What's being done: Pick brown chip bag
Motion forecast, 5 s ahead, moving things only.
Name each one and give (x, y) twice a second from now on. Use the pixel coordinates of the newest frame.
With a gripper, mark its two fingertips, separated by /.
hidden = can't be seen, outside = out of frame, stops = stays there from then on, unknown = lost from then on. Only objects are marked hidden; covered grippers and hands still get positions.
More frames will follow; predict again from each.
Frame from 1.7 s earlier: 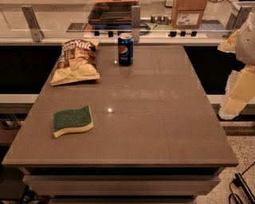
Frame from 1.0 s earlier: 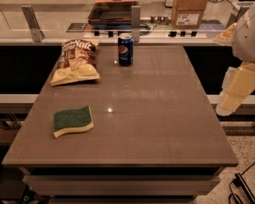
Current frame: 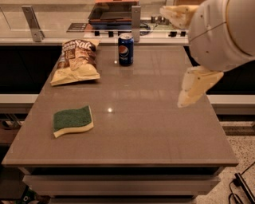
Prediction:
robot gripper with yellow fingers: (161, 10)/(180, 106) (146, 3)/(168, 98) (131, 2)/(155, 94) (117, 5)/(142, 91) (102, 8)/(129, 87) (93, 17)/(121, 86) (85, 25)/(112, 85) (79, 31)/(105, 84) (75, 30)/(96, 82) (72, 31)/(87, 83) (73, 36)/(84, 86)

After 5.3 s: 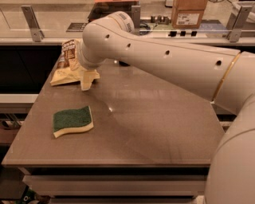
brown chip bag: (77, 63) (77, 63) (77, 63) (77, 63) (77, 63) (77, 63) (76, 62) (75, 58) (74, 56) (74, 55) (74, 53)
robot gripper with yellow fingers: (76, 40)/(84, 90) (76, 40)/(85, 89) (79, 33)/(88, 82) (80, 27)/(90, 76) (76, 29)/(85, 76) (74, 34)/(82, 81) (75, 40)/(80, 80) (77, 52)/(79, 70) (78, 57)/(78, 65) (77, 53)/(78, 61) (76, 49)/(77, 57)

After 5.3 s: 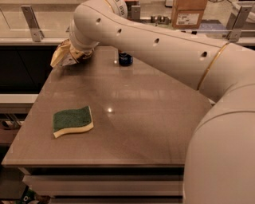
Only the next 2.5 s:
brown chip bag: (74, 52) (73, 43) (72, 36) (70, 28) (69, 20) (68, 16)
robot gripper with yellow fingers: (75, 46)/(76, 54) (71, 33)/(73, 42) (68, 25)/(70, 33) (66, 16)/(67, 24) (64, 7)/(66, 16) (63, 2)/(65, 10)

